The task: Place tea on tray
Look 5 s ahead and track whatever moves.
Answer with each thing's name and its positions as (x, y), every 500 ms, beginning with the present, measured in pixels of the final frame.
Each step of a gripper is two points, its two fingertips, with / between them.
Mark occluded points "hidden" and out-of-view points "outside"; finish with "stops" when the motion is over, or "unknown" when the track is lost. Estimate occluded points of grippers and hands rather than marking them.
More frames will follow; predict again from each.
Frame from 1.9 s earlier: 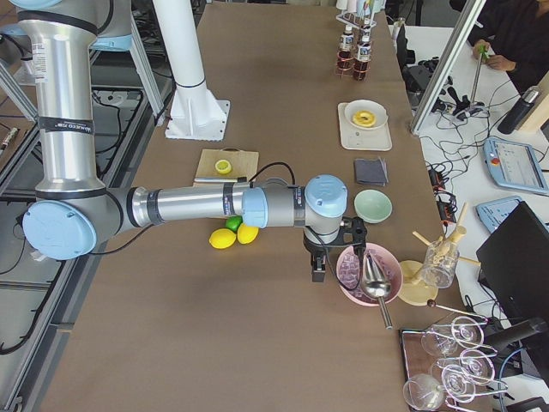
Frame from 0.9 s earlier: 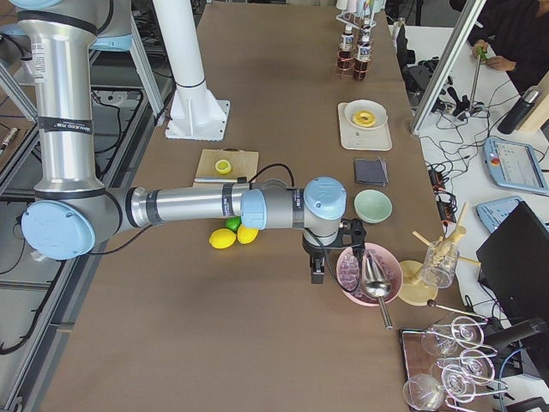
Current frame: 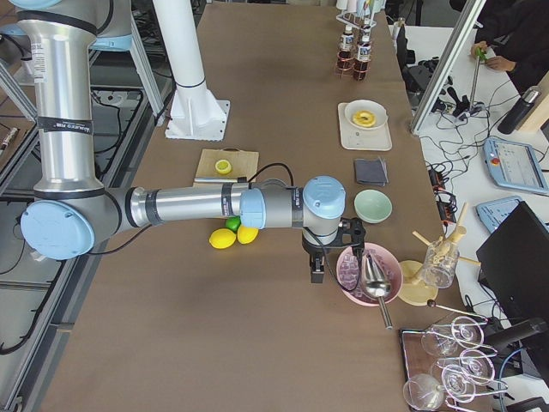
robot's left gripper: outside outside outside outside outside outside outside (340, 0)/(333, 9) (345, 8)/(342, 16) (345, 19)/(343, 28) (350, 25)/(348, 34)
robot's right gripper: (314, 247)/(315, 277) (314, 246)/(315, 276) (314, 246)/(314, 276) (314, 246)/(314, 276) (314, 246)/(314, 276) (308, 248)/(308, 279) (305, 252)/(304, 282) stops

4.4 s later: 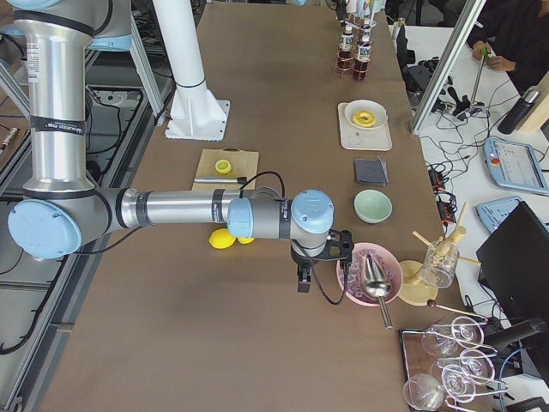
dark tea bottle with white cap: (345, 50) (345, 50) (345, 50) (345, 50) (345, 50) (345, 49) (348, 41) (352, 24) (345, 18) (335, 18) (327, 29)
robot's left gripper: (345, 18)/(343, 27) (349, 25)/(347, 33) (352, 28)/(351, 34) (352, 29)/(350, 34) (349, 28)/(348, 32) (349, 28)/(348, 31) (355, 18)/(354, 20) (358, 1)/(357, 4) outside outside (333, 2)/(333, 4)

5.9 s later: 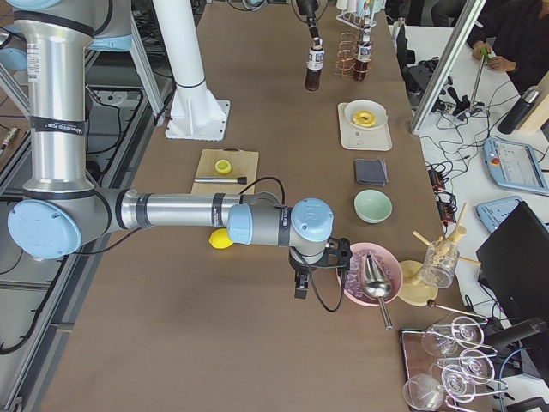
dark tea bottle with white cap: (315, 68) (308, 83) (302, 97) (300, 102) (298, 107) stops
robot's left gripper: (318, 41)/(318, 45) (307, 62)/(306, 66) (304, 75)/(304, 79) (301, 84)/(300, 89) (300, 85)/(299, 90) (299, 79)/(297, 90) (300, 74)/(298, 85) (312, 63)/(311, 73) (322, 42)/(320, 52) (327, 9)/(324, 18) outside
robot's right gripper: (302, 260)/(300, 291) (301, 260)/(299, 291) (301, 260)/(299, 291) (302, 260)/(299, 291) (302, 260)/(299, 291) (302, 261)/(299, 292) (303, 261)/(301, 292) (307, 258)/(305, 289) (318, 243)/(317, 273) (333, 201)/(333, 227) (334, 151)/(334, 173)

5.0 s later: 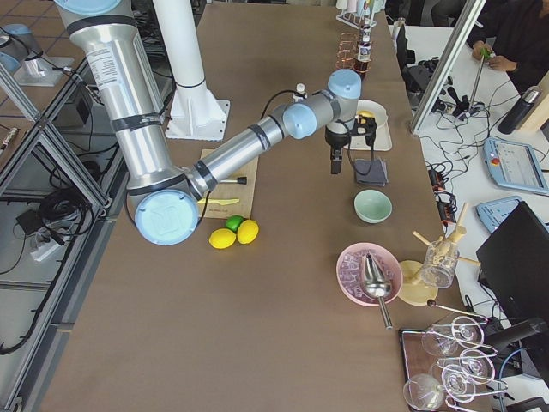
dark tea bottle with white cap: (298, 107) (298, 107) (298, 107) (298, 107) (298, 107) (298, 107) (298, 107) (298, 107) (298, 107) (317, 104) (344, 100)
robot's right gripper: (335, 153)/(334, 175) (322, 98)/(321, 115) (307, 77)/(305, 93) (300, 72)/(297, 86) (302, 76)/(300, 89) (300, 78)/(298, 91) (300, 83)/(299, 94) (301, 86)/(300, 94) (302, 88)/(301, 93) (317, 80)/(316, 85) (349, 77)/(349, 83)

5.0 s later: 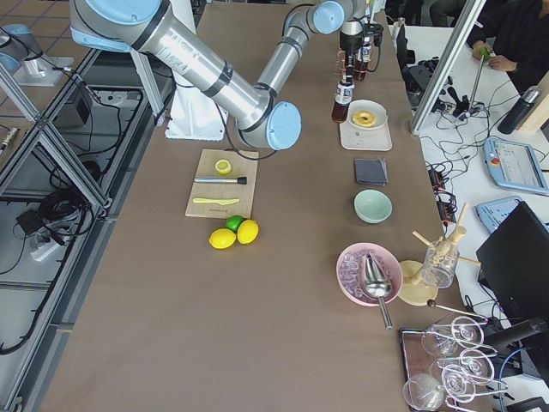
dark tea bottle with white cap: (343, 100) (360, 111) (374, 121) (371, 124) stops
robot's right gripper: (348, 77)/(348, 82) (378, 94)/(378, 99) (379, 99)/(380, 104) (374, 103)/(375, 108) (375, 105)/(376, 111) (376, 92)/(378, 106) (363, 76)/(363, 91) (348, 136)/(352, 150) (341, 212)/(351, 232) (333, 257)/(343, 286) (320, 266)/(324, 298)

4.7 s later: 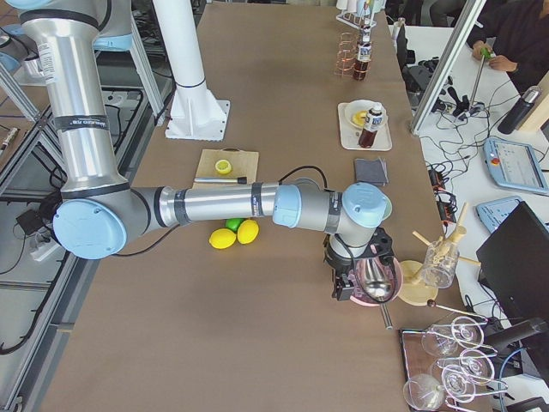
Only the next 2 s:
robot's right gripper: (327, 264)/(335, 295) (317, 265)/(321, 298) (317, 265)/(319, 297) (319, 262)/(322, 294) (320, 261)/(323, 293)

